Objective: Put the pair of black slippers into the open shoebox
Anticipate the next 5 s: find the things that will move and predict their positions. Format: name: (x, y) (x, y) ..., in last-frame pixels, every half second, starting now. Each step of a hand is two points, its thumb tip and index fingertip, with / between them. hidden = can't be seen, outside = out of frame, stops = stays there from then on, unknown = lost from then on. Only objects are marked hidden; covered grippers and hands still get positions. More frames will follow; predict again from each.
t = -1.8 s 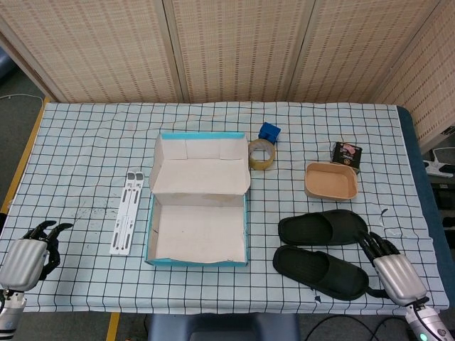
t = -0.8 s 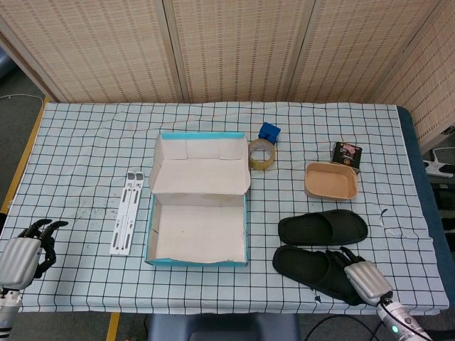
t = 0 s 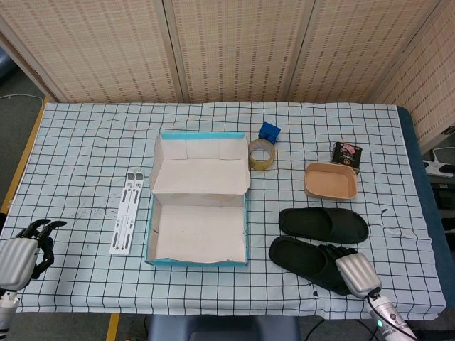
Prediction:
black slipper: (316, 265) (322, 261) (307, 256) (259, 252) (216, 245) (205, 239) (204, 237) (209, 241) stops
right robot hand: (336, 288)/(319, 247) (346, 285)/(329, 242) (334, 278)/(314, 235) (288, 264)/(264, 229) (245, 250)/(220, 221) (232, 242)/(208, 215) (231, 239)/(207, 214) (232, 240)/(210, 219) (239, 238)/(213, 212) (267, 237)/(245, 197) (328, 244)/(311, 203)

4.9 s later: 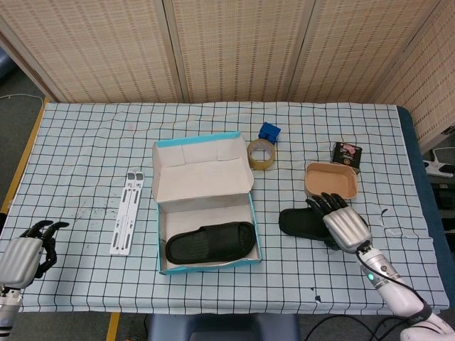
black slipper: (324, 224) (324, 224) (324, 224) (324, 224) (324, 224) (323, 223) (319, 222) (295, 216) (256, 208) (213, 207) (201, 208)
right robot hand: (326, 242)/(306, 200) (338, 251)/(327, 212) (341, 246)/(325, 205) (341, 246)/(326, 206) (338, 245)/(324, 206) (337, 242)/(323, 204) (333, 241)/(322, 204) (311, 235)/(298, 199) (275, 226)/(260, 189) (233, 226)/(215, 189) (216, 225)/(199, 191)

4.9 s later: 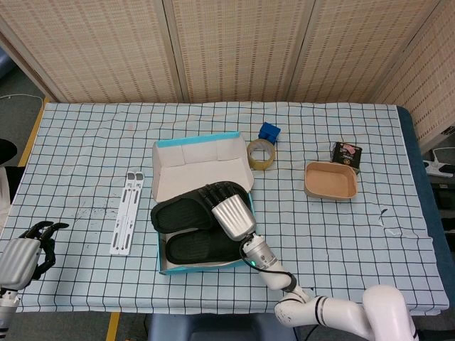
black slipper: (211, 243) (211, 244) (211, 245) (211, 251) (211, 246) (211, 245) (194, 256) (195, 255) (198, 254) stops
black slipper: (200, 207) (203, 211) (205, 215) (205, 220) (203, 215) (203, 214) (192, 221) (195, 220) (200, 218) stops
open turquoise shoebox: (205, 203) (204, 200) (204, 200) (204, 204) (203, 201) (203, 200) (193, 208) (195, 207) (198, 206) stops
right robot hand: (215, 224)/(199, 190) (217, 227)/(200, 195) (218, 229)/(203, 198) (219, 232)/(204, 202) (219, 230)/(199, 198) (213, 232)/(193, 199) (199, 237)/(184, 218) (200, 236)/(187, 218) (206, 236)/(193, 214) (214, 239)/(194, 207) (273, 247)/(254, 211)

